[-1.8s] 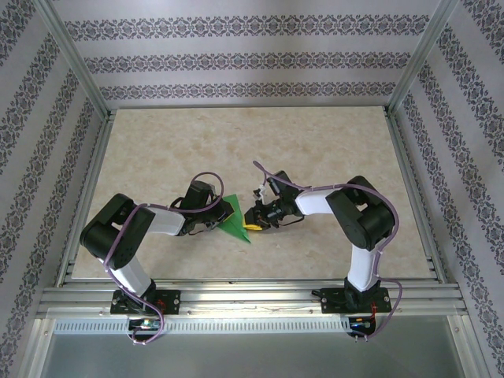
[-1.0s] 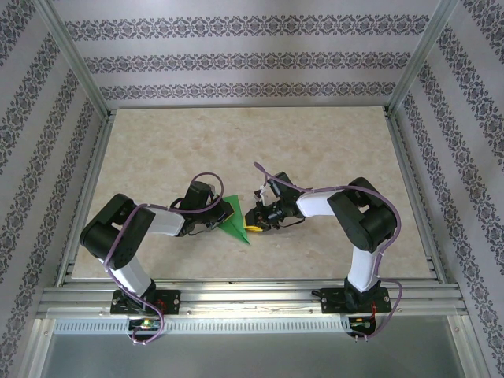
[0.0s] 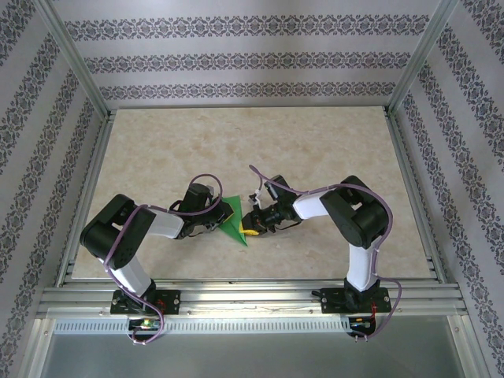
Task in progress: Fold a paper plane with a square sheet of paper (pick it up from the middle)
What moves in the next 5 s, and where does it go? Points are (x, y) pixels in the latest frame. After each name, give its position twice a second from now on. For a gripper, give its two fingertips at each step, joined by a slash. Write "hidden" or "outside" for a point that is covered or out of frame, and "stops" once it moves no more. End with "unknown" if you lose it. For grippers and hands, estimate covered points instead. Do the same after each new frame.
green folded paper: (232, 218) (232, 219) (232, 220) (232, 222) (229, 225) (228, 226) stops
robot's left gripper: (232, 213)/(233, 212) (232, 213)/(233, 212) (232, 213)/(233, 212) (232, 214)/(232, 214) (227, 219)/(228, 219) stops
robot's right gripper: (240, 231)/(241, 232) (239, 234)/(239, 235) (238, 236)/(239, 237) (241, 240)/(242, 240) (246, 228)/(248, 229) (236, 233)/(236, 233) (235, 240)/(235, 240) (235, 245)/(235, 245) (237, 249)/(237, 249) (240, 252)/(240, 252) (242, 256)/(242, 256)

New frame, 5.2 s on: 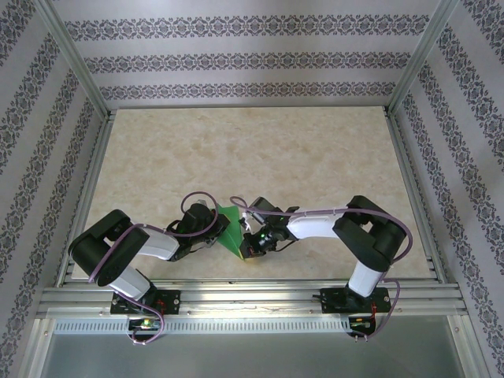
robot's left gripper: (228, 221)/(228, 221) (225, 221)/(226, 221) (217, 223)/(217, 223) (219, 222)/(219, 222) (217, 224)/(219, 222) (226, 219)/(227, 218) (229, 231)/(230, 231) (229, 232)/(230, 231) (228, 227)/(230, 226) (223, 219)/(225, 218) (216, 210)/(218, 208)
robot's right gripper: (243, 258)/(243, 258) (250, 264)/(251, 264) (239, 240)/(240, 240) (227, 246)/(228, 246) (230, 251)/(230, 251) (234, 250)/(234, 250) (234, 250)/(235, 250) stops

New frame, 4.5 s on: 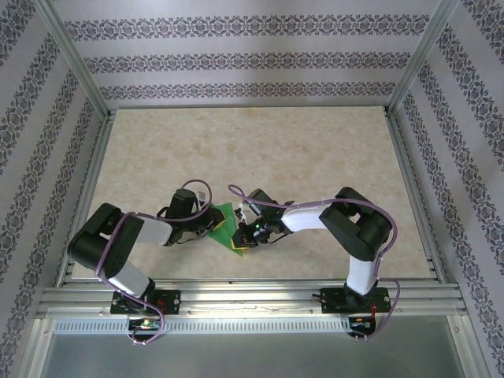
robot's left gripper: (223, 219)/(225, 218) (216, 210)/(218, 208) (209, 200)/(211, 197) (212, 193)/(214, 191) (224, 214)/(225, 213) (223, 215)/(224, 215) (223, 215)/(224, 215) (223, 215)/(224, 215) (222, 215)/(222, 215) stops
robot's right gripper: (235, 247)/(235, 247) (235, 246)/(235, 246) (237, 246)/(237, 246) (241, 246)/(241, 246) (241, 246)/(241, 246) (239, 237)/(239, 237) (232, 233)/(232, 233) (247, 249)/(247, 249) (246, 246)/(247, 246) (242, 251)/(242, 251) (250, 239)/(255, 239)

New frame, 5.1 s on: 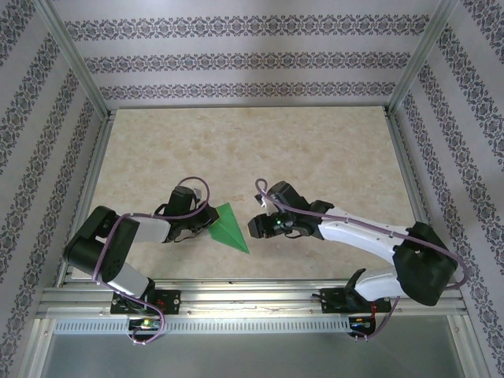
green folded paper: (227, 227) (226, 226) (226, 226) (225, 226) (225, 225) (225, 224) (225, 224) (225, 224) (226, 222) (245, 202) (265, 185)
robot's left gripper: (218, 216)/(219, 216) (216, 217)/(216, 217) (214, 218)/(214, 217) (215, 217)/(215, 217) (215, 216)/(215, 216) (215, 216)/(215, 216) (215, 216)/(215, 216) (215, 216)/(215, 216) (211, 209)/(216, 204) (199, 197)/(207, 190) (186, 197)/(208, 187)
robot's right gripper: (250, 230)/(258, 228) (262, 206)/(286, 207) (253, 233)/(265, 239) (247, 241)/(254, 246) (247, 243)/(253, 247) (244, 245)/(250, 248) (241, 242)/(246, 245) (238, 235)/(242, 238) (240, 234)/(240, 234) (258, 214)/(258, 214) (284, 198)/(284, 198)

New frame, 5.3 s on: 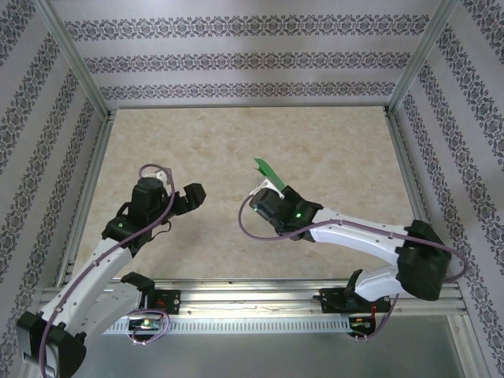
green folded paper: (272, 180) (256, 205) (249, 212) (249, 212) (252, 213) (253, 214) stops
robot's left gripper: (179, 198)/(201, 190) (179, 203)/(200, 195) (201, 204)/(211, 199) (211, 204)/(216, 201) (233, 205)/(236, 203) (241, 207)/(242, 207) (242, 208)/(243, 208) (243, 208)/(244, 208) (245, 208)/(246, 208) (248, 208)/(249, 208) (251, 205)/(253, 204)
robot's right gripper: (284, 194)/(284, 194) (255, 232)/(259, 224) (255, 216)/(255, 216) (253, 224)/(253, 224) (250, 225)/(250, 225) (251, 224)/(252, 225) (265, 210)/(270, 214) (268, 212)/(274, 216) (262, 208)/(267, 212) (260, 202)/(263, 204) (262, 203)/(263, 204)

